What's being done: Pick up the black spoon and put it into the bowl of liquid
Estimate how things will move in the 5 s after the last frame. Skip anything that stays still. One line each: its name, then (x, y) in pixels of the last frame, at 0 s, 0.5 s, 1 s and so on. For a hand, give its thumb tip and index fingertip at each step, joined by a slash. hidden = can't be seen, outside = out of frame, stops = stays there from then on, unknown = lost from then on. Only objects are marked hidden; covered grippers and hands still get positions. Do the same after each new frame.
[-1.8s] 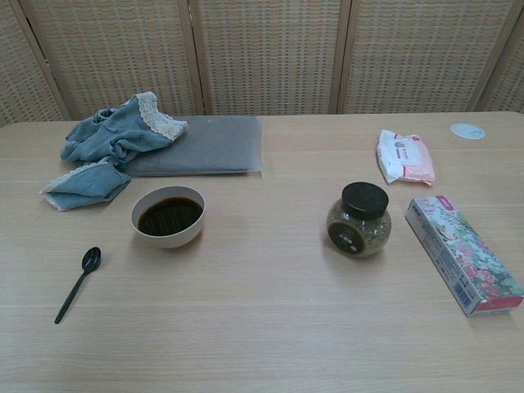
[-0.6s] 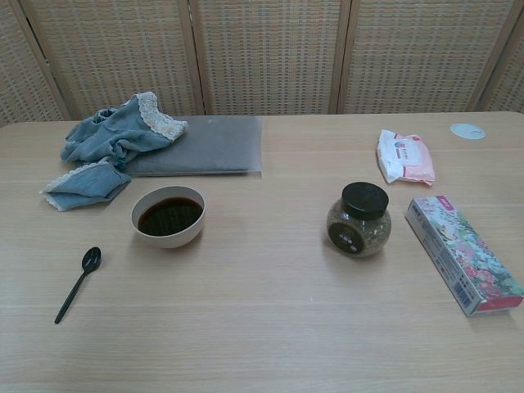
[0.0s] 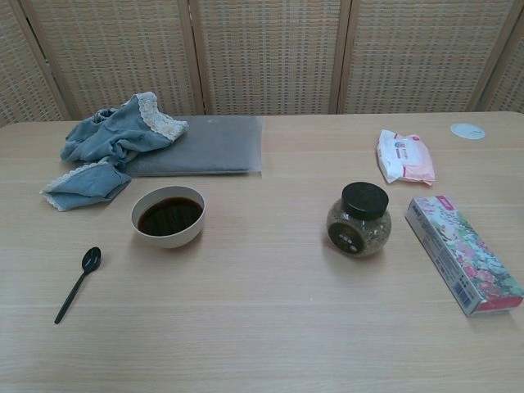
black plastic spoon: (80, 280) (80, 280) (80, 280) (80, 280) (79, 280) (73, 274) (69, 264) stops
left robot hand: outside (0, 278)/(27, 255) (6, 302)/(71, 279) (13, 315)/(77, 294) (14, 322)/(78, 300) (5, 310)/(65, 288) (7, 284)/(59, 263) (20, 255)/(67, 231) (18, 233)/(43, 206) (21, 252)/(35, 237) (26, 261)/(37, 248)

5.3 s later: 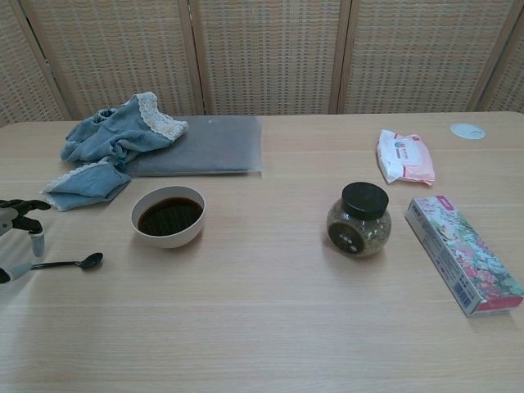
black plastic spoon: (70, 263) (70, 263) (70, 263) (69, 265) (65, 265) (58, 249) (69, 221) (93, 190) (125, 191) (156, 198) (171, 202)
left robot hand: (30, 266)/(38, 255) (34, 269)/(43, 258) (38, 271)/(47, 260) (41, 270)/(47, 262) (37, 268)/(43, 261) (29, 251)/(35, 243) (41, 215)/(43, 206) (67, 174)/(63, 163) (104, 168)/(107, 158) (138, 176)/(145, 169) (158, 179)/(165, 174)

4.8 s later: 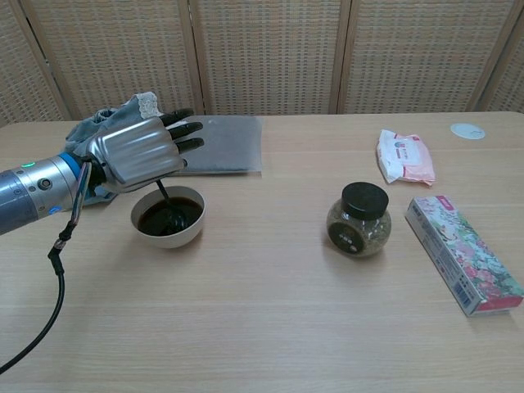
left robot hand: (154, 179)/(161, 174) (163, 179)/(171, 174) (157, 184)/(165, 179) (162, 190)/(171, 185) (157, 187)/(166, 182) (157, 187)/(166, 182) (165, 185)/(174, 180) (149, 185)/(158, 180) (158, 184)/(167, 179) (145, 181)/(156, 175) (136, 181)/(174, 158)

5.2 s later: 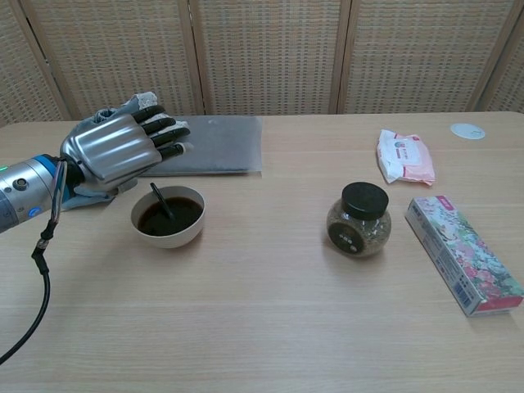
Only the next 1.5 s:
left robot hand: (134, 182)/(192, 147) (73, 192)/(116, 132) (7, 195)/(38, 122) outside

